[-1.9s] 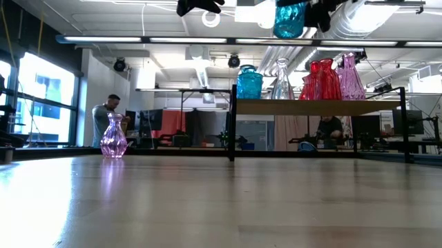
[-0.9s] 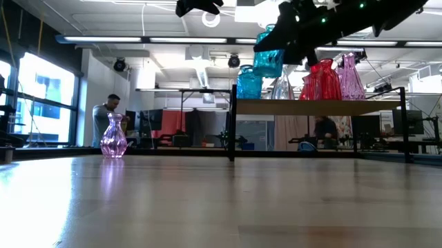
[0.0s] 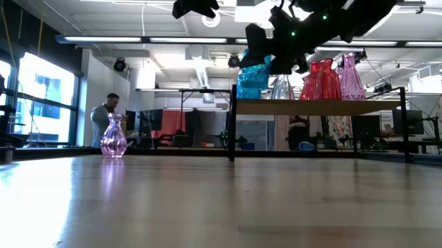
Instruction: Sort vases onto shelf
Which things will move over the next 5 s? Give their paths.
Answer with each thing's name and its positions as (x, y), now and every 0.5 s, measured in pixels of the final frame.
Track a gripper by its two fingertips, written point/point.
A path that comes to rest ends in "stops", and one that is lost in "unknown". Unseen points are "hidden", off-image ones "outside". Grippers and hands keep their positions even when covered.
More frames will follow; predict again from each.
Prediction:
blue embossed glass bottle vase: (257, 66) (262, 68) (260, 70) (256, 74) (253, 76) stops
robot's right gripper: (241, 66)/(257, 72) (248, 68)/(264, 74) (245, 69)/(262, 75) (242, 73)/(257, 78) (241, 76)/(255, 82) (240, 77)/(254, 82) (241, 79)/(256, 85) (241, 79)/(256, 86) (240, 79)/(257, 86) (240, 77)/(258, 85) (239, 72)/(259, 82)

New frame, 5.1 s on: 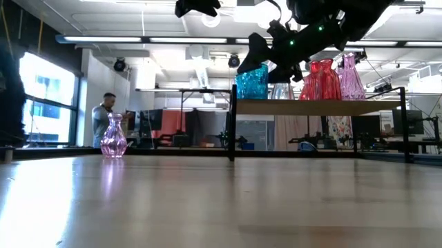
robot's right gripper: (239, 72)/(259, 82) (243, 54)/(262, 66) (251, 39)/(265, 57) (253, 58)/(268, 72) (250, 61)/(265, 75) (249, 60)/(265, 74) (253, 60)/(268, 75) (246, 52)/(259, 73) (242, 53)/(255, 74) (242, 57)/(256, 76) (243, 59)/(258, 76)

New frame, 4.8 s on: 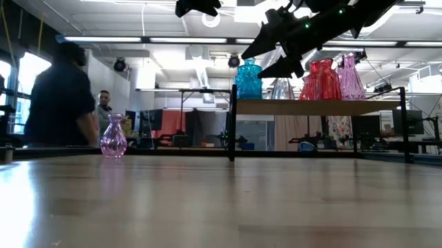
robot's left gripper: (216, 15)/(219, 9) (216, 15)/(219, 9) (216, 15)/(219, 9) (216, 15)/(219, 9) (217, 14)/(220, 8) (229, 18)/(232, 11) (172, 61)/(174, 59) (141, 92)/(143, 91) (121, 109)/(124, 109) stops
robot's right gripper: (243, 58)/(257, 76) (243, 59)/(258, 76) (247, 38)/(259, 61) (270, 0)/(278, 29) outside/(280, 22) outside/(279, 13) outside/(278, 8) outside/(279, 14) stops

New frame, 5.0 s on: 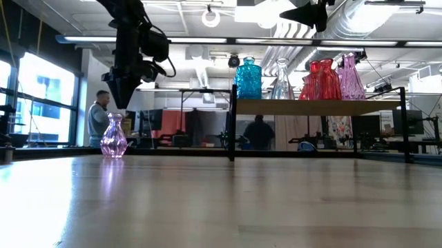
purple round glass vase: (113, 136) (113, 136) (113, 136) (113, 136) (113, 136) (110, 136) (108, 136) (110, 133) (127, 114) (160, 79) (184, 56)
robot's left gripper: (121, 107)/(124, 107) (120, 107)/(123, 107) (121, 103)/(124, 103) (125, 103)/(128, 104) (120, 109)/(122, 109) (111, 114)/(113, 115) (111, 120)/(111, 120) (109, 118)/(109, 118) (126, 97)/(126, 96) (154, 61)/(154, 61) (172, 38)/(172, 37)

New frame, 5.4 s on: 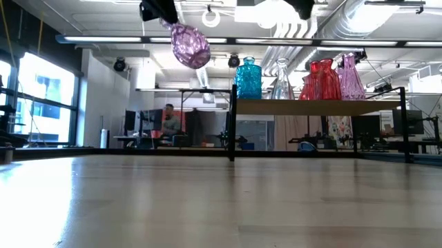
purple round glass vase: (188, 43) (198, 14) (199, 12) (200, 9) (201, 7) (202, 5) (203, 3) (203, 5) (203, 7) hidden hidden
robot's left gripper: (174, 25)/(174, 24) outside outside outside outside outside outside outside outside outside outside
robot's right gripper: outside outside/(245, 8) outside/(215, 12) outside/(194, 20) outside/(192, 24) outside/(189, 16) outside/(189, 11) outside/(190, 14) outside/(190, 14) outside/(199, 2) outside

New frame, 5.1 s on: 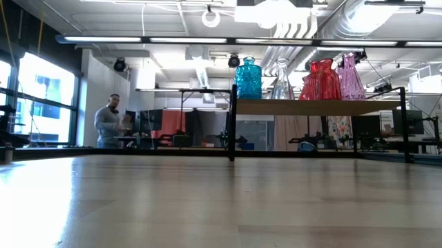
purple round glass vase: hidden hidden hidden (367, 7) (366, 34) (366, 51) (368, 64) (370, 74) (368, 75) (365, 77) (362, 79)
robot's left gripper: outside outside outside (170, 11)/(172, 6) (171, 20)/(173, 16) (171, 25)/(173, 21) (170, 28)/(173, 25) stops
robot's right gripper: outside outside outside outside/(357, 4) (349, 34)/(359, 39) (348, 49)/(361, 52) (351, 62)/(364, 64) (352, 73)/(367, 75) (352, 72)/(367, 73) (349, 78)/(365, 78) (348, 79)/(364, 79)

